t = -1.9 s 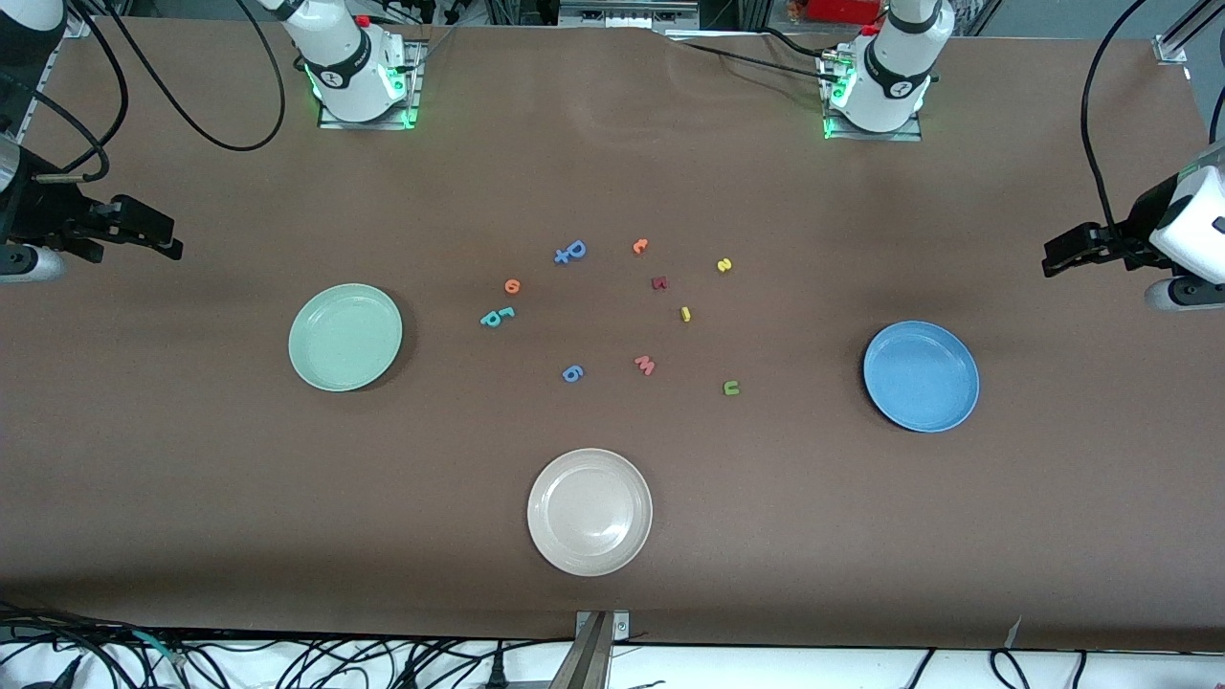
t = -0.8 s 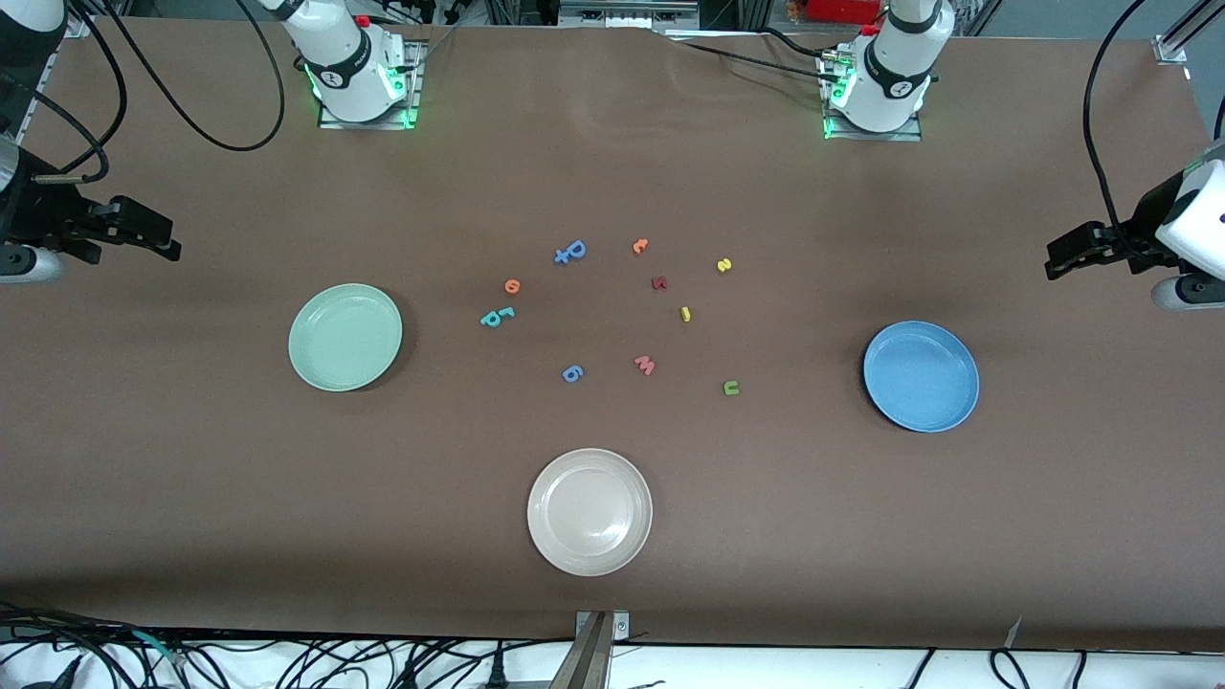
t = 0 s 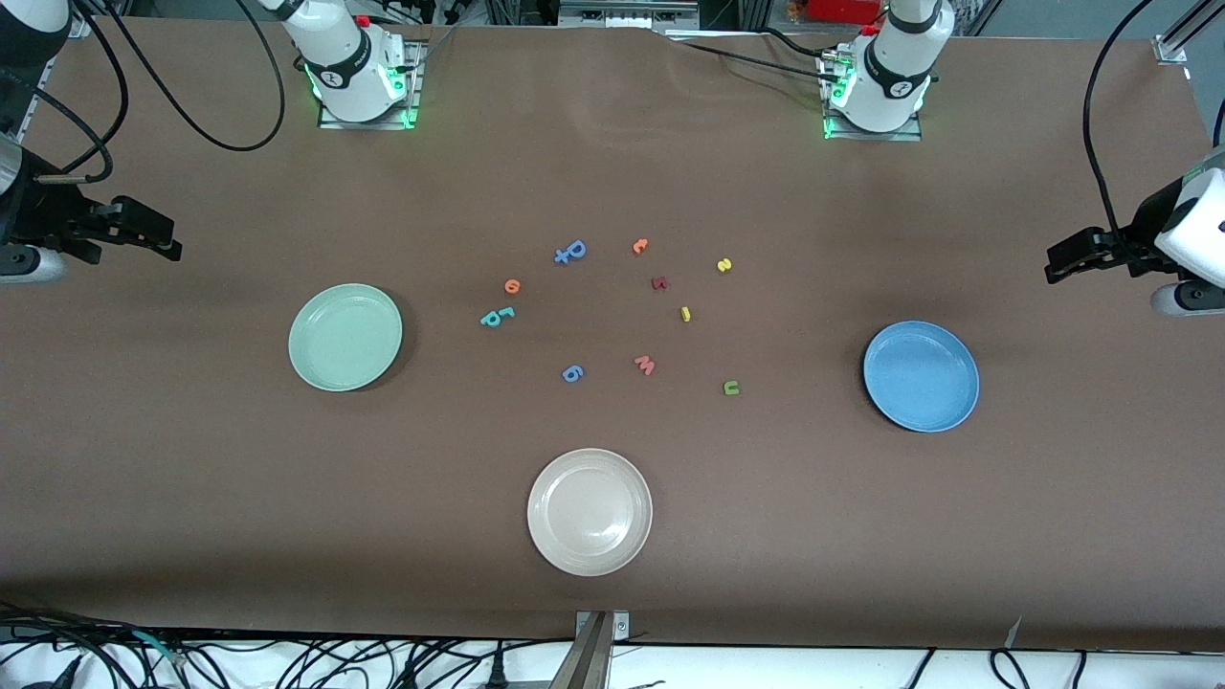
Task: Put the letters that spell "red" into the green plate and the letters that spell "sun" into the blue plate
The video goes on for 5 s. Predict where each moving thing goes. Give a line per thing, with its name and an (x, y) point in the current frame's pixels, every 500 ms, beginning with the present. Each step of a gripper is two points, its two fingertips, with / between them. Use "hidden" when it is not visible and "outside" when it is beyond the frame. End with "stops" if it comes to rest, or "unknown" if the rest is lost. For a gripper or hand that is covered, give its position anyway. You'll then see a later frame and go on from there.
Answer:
robot's right gripper: (104, 257)/(177, 254) (104, 257)/(177, 254) (104, 258)/(178, 254) (103, 260)/(176, 257) (105, 264)/(178, 261) (106, 265)/(179, 262) (112, 269)/(184, 266) (112, 268)/(184, 265) (122, 269)/(193, 265) (126, 272)/(197, 268) (139, 278)/(207, 275)

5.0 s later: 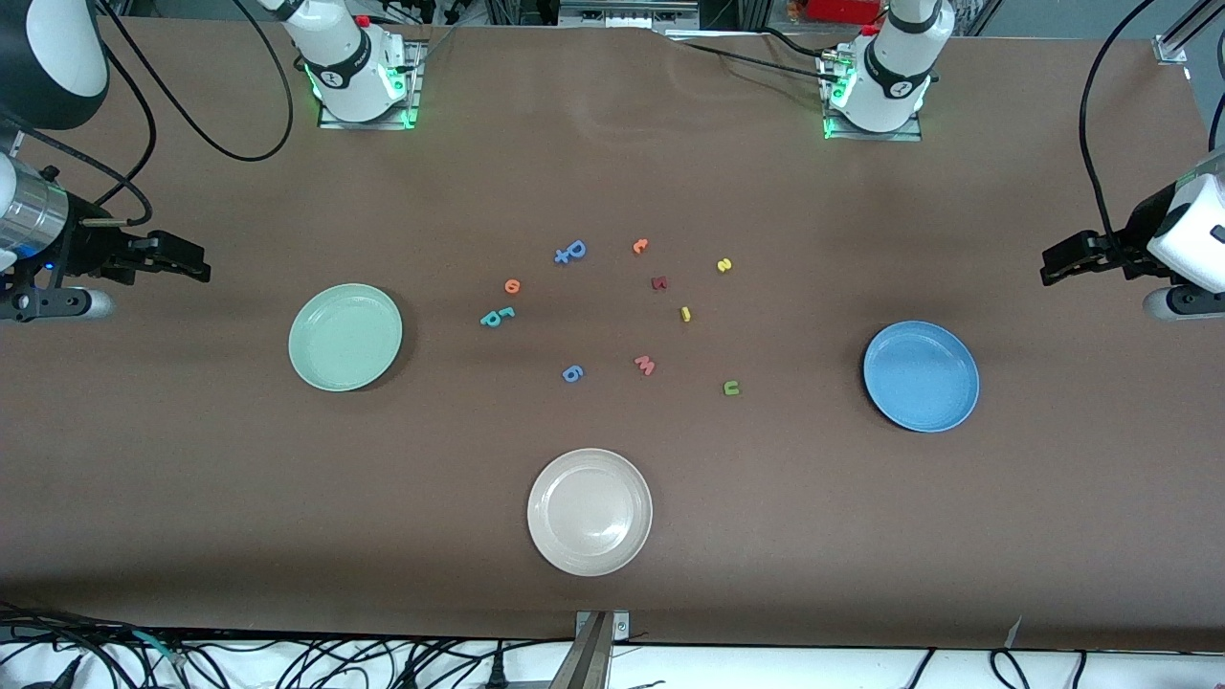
robot's left gripper: (1046, 276)/(1122, 271) (1046, 276)/(1123, 271) (1046, 277)/(1123, 271) (1046, 277)/(1122, 271) (1055, 277)/(1131, 270) (973, 303)/(1041, 302) (790, 325)/(844, 326) (694, 331)/(745, 324) (669, 324)/(713, 308) (672, 312)/(693, 303) (686, 320)/(691, 317)
robot's right gripper: (139, 278)/(207, 275) (230, 254)/(295, 270) (377, 270)/(425, 307) (434, 316)/(466, 355) (472, 309)/(495, 344) (486, 317)/(500, 338) (489, 324)/(496, 335) (434, 333)/(443, 343) (353, 337)/(365, 346) (333, 333)/(346, 342) (320, 327)/(360, 354)

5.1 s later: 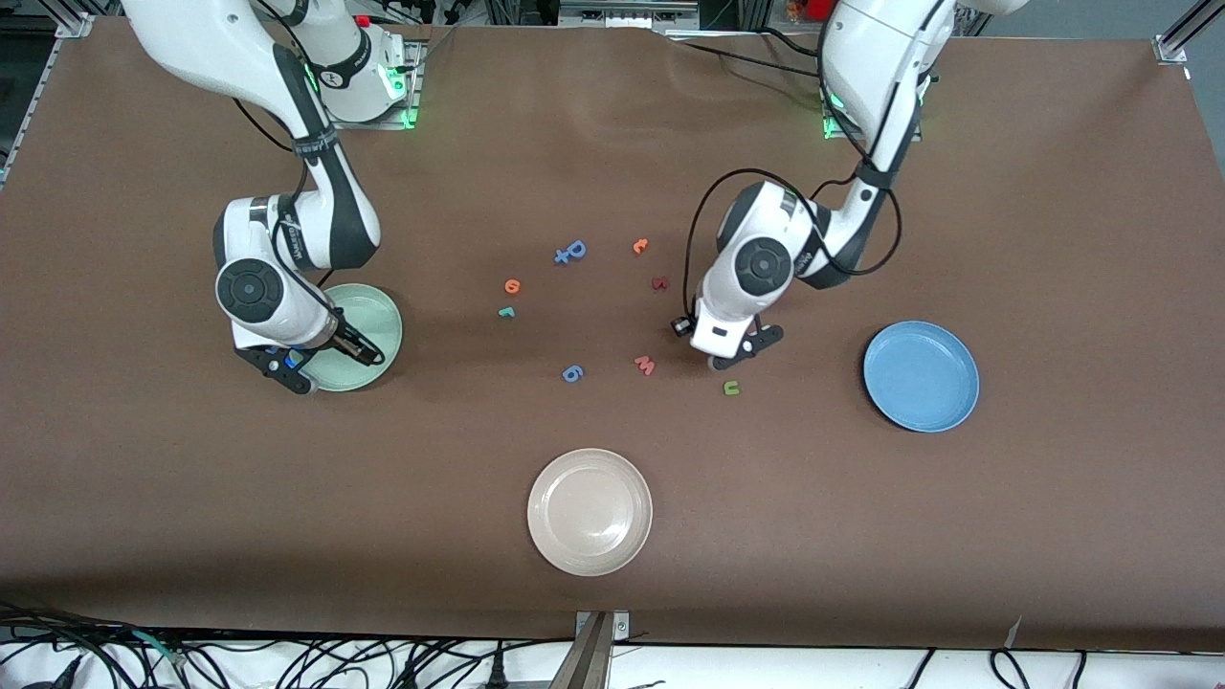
teal letter r: (507, 312) (507, 312) (507, 312) hidden hidden hidden hidden hidden hidden hidden (366, 323)
robot's left gripper: (692, 324)/(696, 321) (810, 355)/(816, 353) (917, 373)/(922, 371) (911, 374)/(944, 364) (800, 383)/(852, 374) (711, 395)/(762, 394) (709, 395)/(757, 394) (708, 390)/(741, 388) (712, 388)/(726, 387) (713, 388)/(727, 387) (762, 393)/(777, 392)
robot's right gripper: (324, 324)/(365, 353) (447, 306)/(475, 342) (483, 308)/(506, 338) (499, 303)/(520, 329) (508, 314)/(514, 321) (477, 323)/(483, 330) (367, 327)/(375, 333) (356, 320)/(365, 325) (344, 312)/(377, 331) (382, 295)/(423, 323) (470, 278)/(503, 311)

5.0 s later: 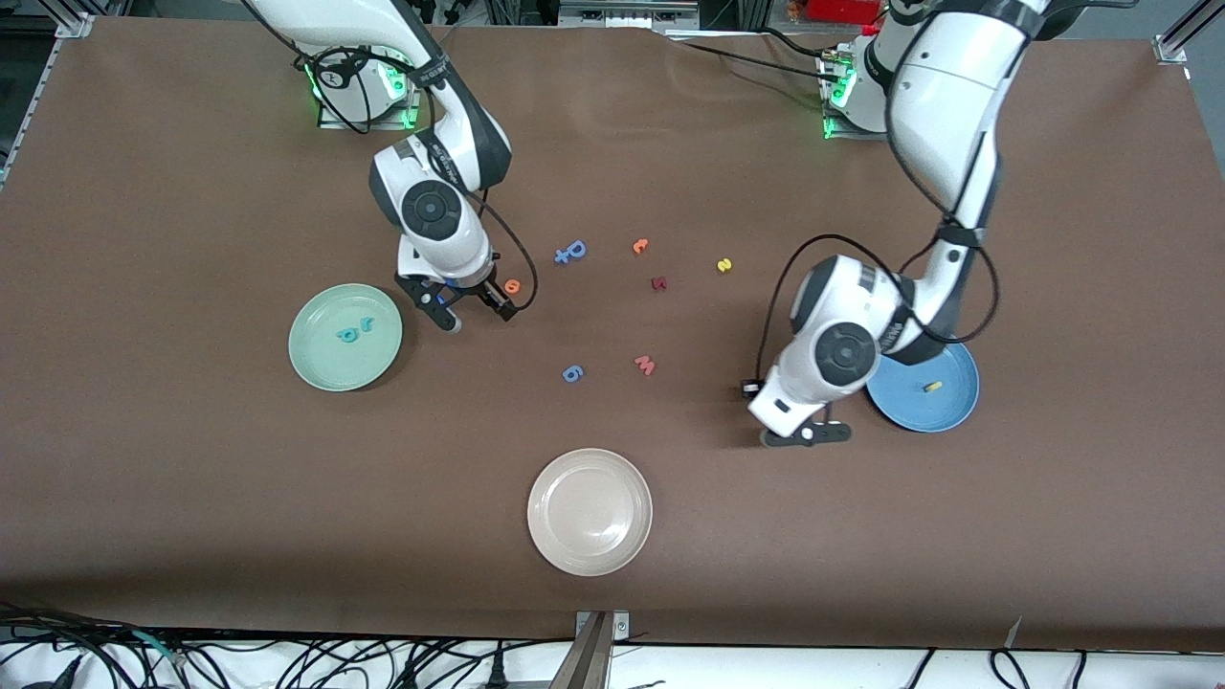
orange letter e: (511, 285) hidden hidden hidden hidden hidden hidden hidden hidden (329, 320) (329, 320)
robot's left gripper: (762, 393)/(777, 392) (863, 382)/(878, 383) (901, 372)/(930, 376) (871, 366)/(922, 373) (800, 321)/(850, 324) (734, 283)/(781, 276) (705, 263)/(750, 252) (703, 272)/(746, 260) (702, 275)/(738, 264) (703, 273)/(731, 264) (707, 272)/(724, 266)
robot's right gripper: (470, 278)/(503, 311) (499, 278)/(527, 307) (504, 285)/(522, 304) (508, 290)/(517, 299) (470, 296)/(480, 306) (351, 318)/(365, 325) (316, 315)/(332, 322) (296, 312)/(344, 332) (254, 291)/(312, 309) (184, 273)/(254, 283) (133, 241)/(209, 249)

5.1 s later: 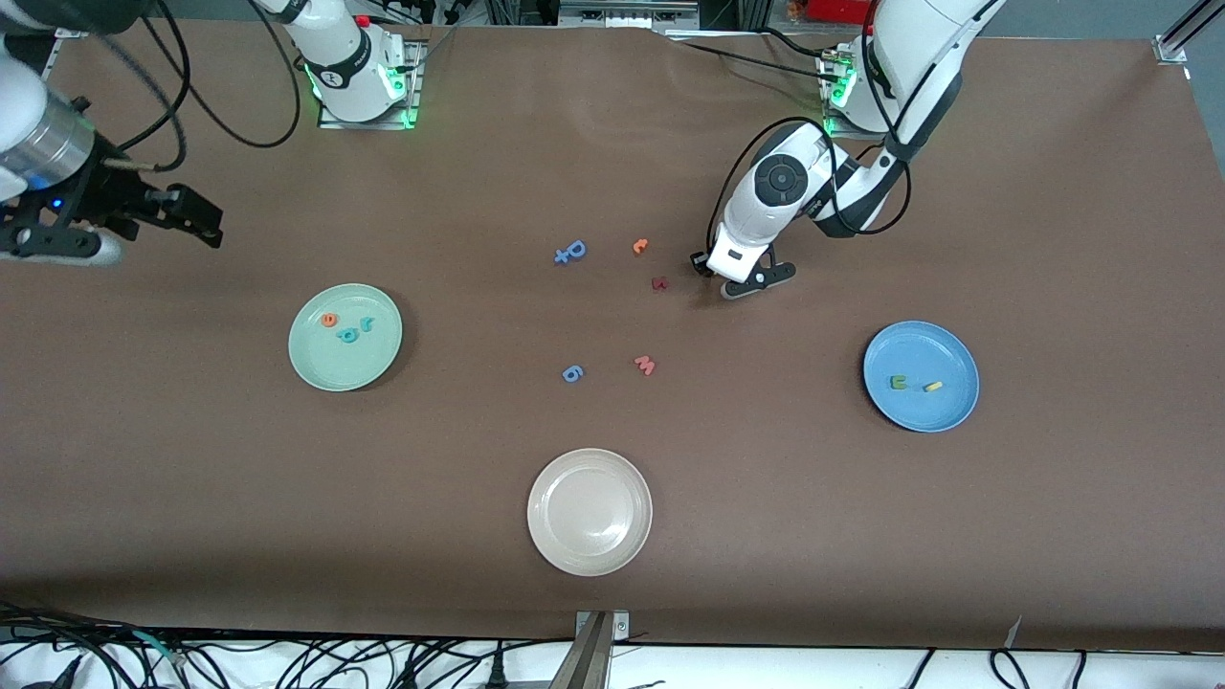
robot's left gripper: (707, 272)/(723, 266) (708, 271)/(721, 267) (721, 290)/(734, 285) (779, 334)/(794, 330) (850, 350)/(865, 347) (919, 358)/(935, 357) (924, 358)/(955, 358) (935, 359)/(989, 359) (971, 340)/(1033, 338) (979, 327)/(1047, 326) (1024, 274)/(1098, 278)
robot's right gripper: (140, 235)/(216, 241) (104, 236)/(179, 236) (119, 241)/(192, 240) (123, 242)/(197, 241) (131, 243)/(205, 240) (136, 240)/(210, 237) stops

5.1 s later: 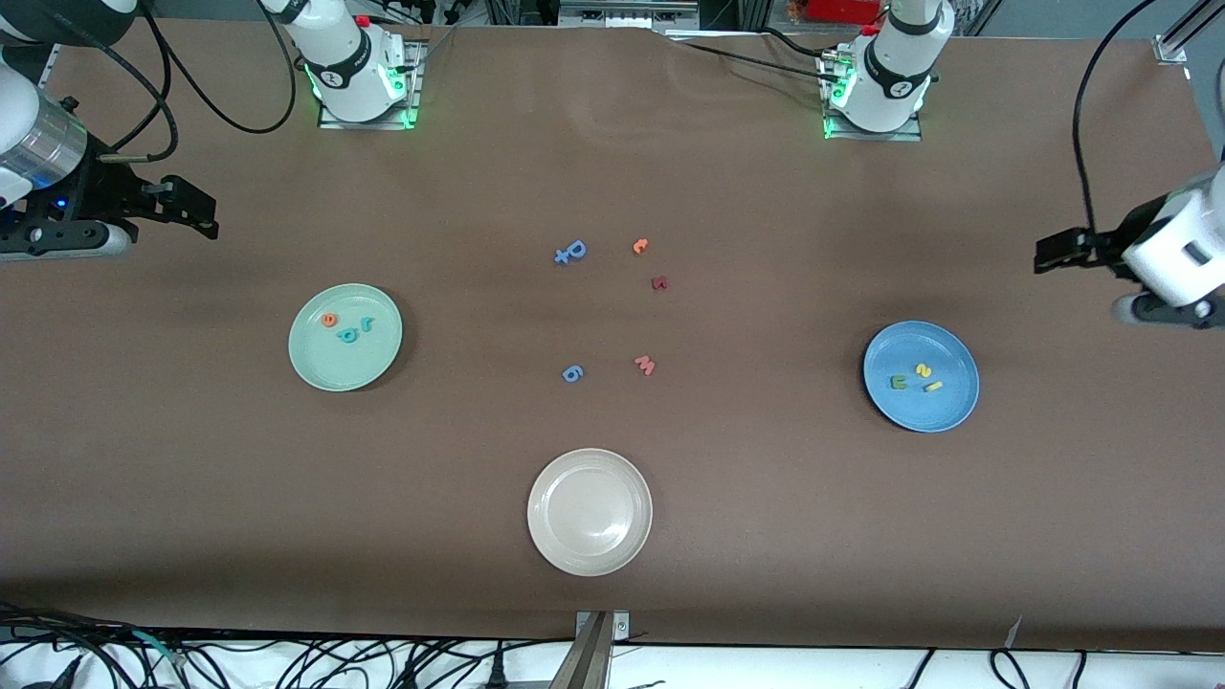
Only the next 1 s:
robot's left gripper: (1037, 266)/(1113, 270) (1057, 238)/(1139, 243) (1056, 242)/(1137, 247)

